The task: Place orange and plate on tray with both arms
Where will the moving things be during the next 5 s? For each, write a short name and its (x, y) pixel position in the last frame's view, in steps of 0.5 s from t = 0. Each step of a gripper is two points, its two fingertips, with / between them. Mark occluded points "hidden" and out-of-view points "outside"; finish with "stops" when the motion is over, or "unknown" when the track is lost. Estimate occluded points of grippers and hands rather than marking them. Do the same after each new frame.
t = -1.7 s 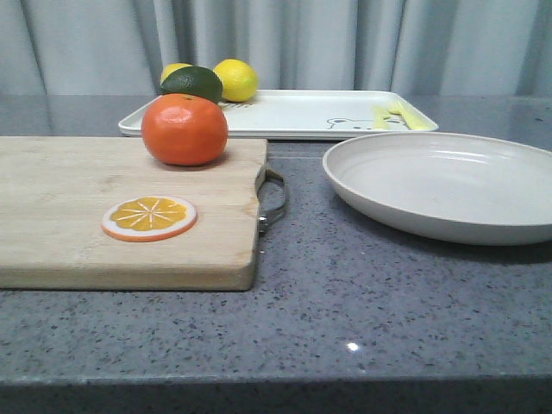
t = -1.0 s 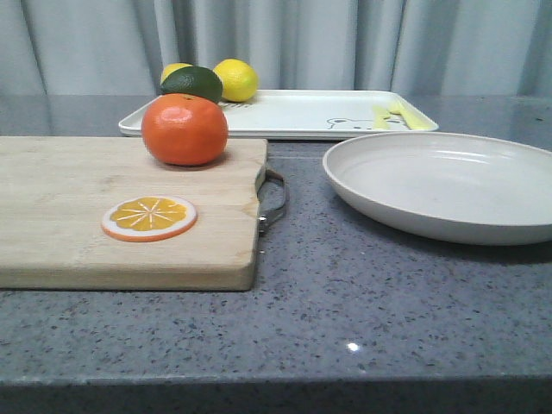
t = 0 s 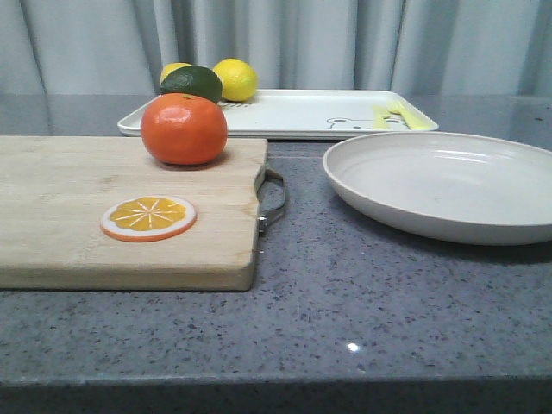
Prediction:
whole orange: (185, 129) (185, 129) (185, 129) (185, 129) (185, 129) (185, 129) (185, 129) (190, 129) (244, 69) (370, 75) (432, 133)
robot's left gripper: outside outside outside outside outside (180, 71)/(239, 56) (180, 110)/(239, 98) (183, 120)/(232, 110) (241, 61)/(291, 44) (366, 80)/(429, 65) (423, 130)/(487, 122)

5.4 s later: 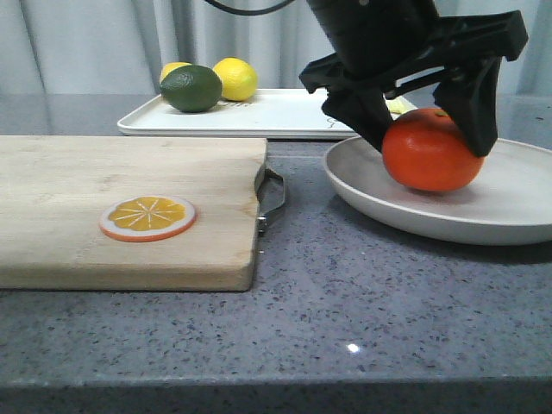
whole orange: (433, 150) (432, 155) (432, 159) (432, 159) (432, 159) (432, 159) (432, 159) (432, 159) (432, 159) (429, 160) (422, 163)
robot's left gripper: (422, 136)/(490, 130) (426, 111)/(503, 101) (435, 72)/(457, 68) (414, 8)/(414, 8) outside outside outside outside stops
robot's right gripper: outside outside outside outside outside outside outside outside (548, 152)/outside (550, 170)/outside outside

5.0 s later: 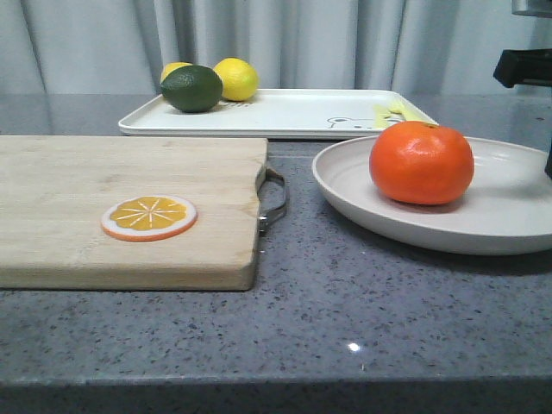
whole orange: (422, 163) (370, 78) (313, 42) (279, 46) (277, 73) (279, 81) (279, 83) (274, 92) stops
round white plate: (459, 194) (411, 102) (339, 62) (299, 63) (293, 87) (296, 93) (296, 97) (293, 106) stops
robot's right gripper: outside (514, 72)/(518, 73) (425, 42)/(428, 44) (376, 54)/(379, 55) (367, 82)/(369, 83) (369, 83)/(371, 84) (367, 93)/(370, 94) (362, 64)/(378, 71) outside outside outside

